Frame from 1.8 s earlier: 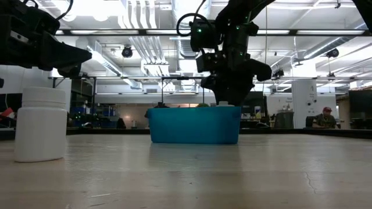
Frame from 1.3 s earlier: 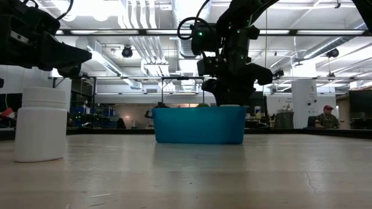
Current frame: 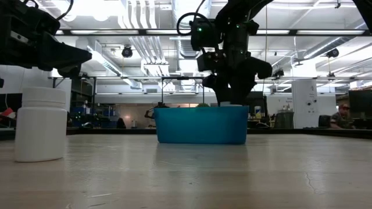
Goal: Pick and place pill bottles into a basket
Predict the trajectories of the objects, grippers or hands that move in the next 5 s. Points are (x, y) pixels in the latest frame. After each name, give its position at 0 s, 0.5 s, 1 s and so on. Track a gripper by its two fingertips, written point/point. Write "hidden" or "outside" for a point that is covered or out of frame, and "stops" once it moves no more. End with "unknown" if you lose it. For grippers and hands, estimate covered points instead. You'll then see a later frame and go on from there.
robot's right gripper: (233, 114)/(223, 114) (239, 115)/(228, 116) (238, 111)/(225, 113) (239, 101)/(226, 104) (232, 82)/(220, 86) (226, 70)/(217, 74) (227, 75)/(221, 79) (223, 80)/(218, 82) (226, 94)/(221, 95) (227, 102)/(223, 102) (227, 110)/(223, 110)

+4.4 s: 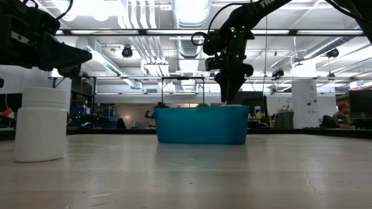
white pill bottle: hidden hidden hidden hidden hidden hidden hidden hidden hidden (223, 93) (213, 74)
robot's right gripper: (228, 102)/(223, 102) (227, 108)/(222, 108) (227, 115)/(222, 114) (226, 120)/(222, 119) (228, 123)/(224, 122) (227, 123)/(224, 122) (225, 120)/(223, 119) (230, 119)/(227, 119) (226, 107)/(223, 107) (219, 93)/(216, 94) (210, 67)/(206, 69)

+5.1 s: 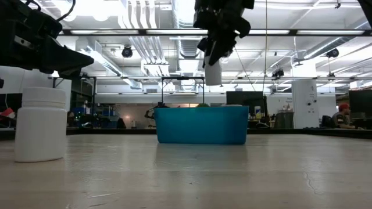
white pill bottle: (213, 71) (205, 72) (206, 83) (206, 90) (206, 91) (205, 102) (204, 116) (204, 120) (205, 122) hidden hidden
robot's right gripper: (210, 65)/(205, 67) (204, 65)/(197, 67) (201, 73)/(195, 75) (202, 80)/(196, 82) (206, 85)/(199, 87) (204, 93)/(198, 94) (204, 111)/(197, 112) (205, 114)/(198, 114) stops

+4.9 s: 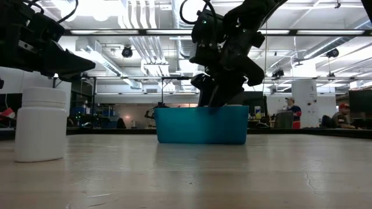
robot's left gripper: (93, 74)/(92, 74) (93, 74)/(92, 73) (93, 71)/(92, 71) (89, 56)/(87, 55) (64, 51)/(43, 42) (59, 66)/(21, 54) (77, 27)/(37, 9) outside outside outside outside
robot's right gripper: (208, 114)/(199, 115) (202, 99)/(194, 101) (191, 76)/(183, 79) (169, 45)/(159, 49) (170, 43)/(159, 48) (169, 42)/(158, 46) (169, 42)/(158, 47) (179, 32)/(167, 36) (186, 33)/(173, 37) (190, 39)/(178, 42) (190, 40)/(178, 44)

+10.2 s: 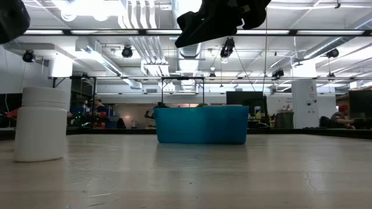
white pill bottle: hidden hidden hidden (3, 73) hidden hidden hidden hidden (95, 0) (116, 0) (124, 1)
robot's left gripper: outside outside outside (20, 50)/outside outside outside outside outside outside outside outside/(130, 12)
robot's right gripper: (189, 42)/(178, 45) (189, 42)/(178, 45) (189, 42)/(178, 45) (187, 40)/(175, 43) (187, 40)/(176, 43) (187, 39)/(175, 41) (172, 40)/(165, 37) (162, 23)/(155, 20) outside outside/(147, 5) (149, 3)/(148, 18)

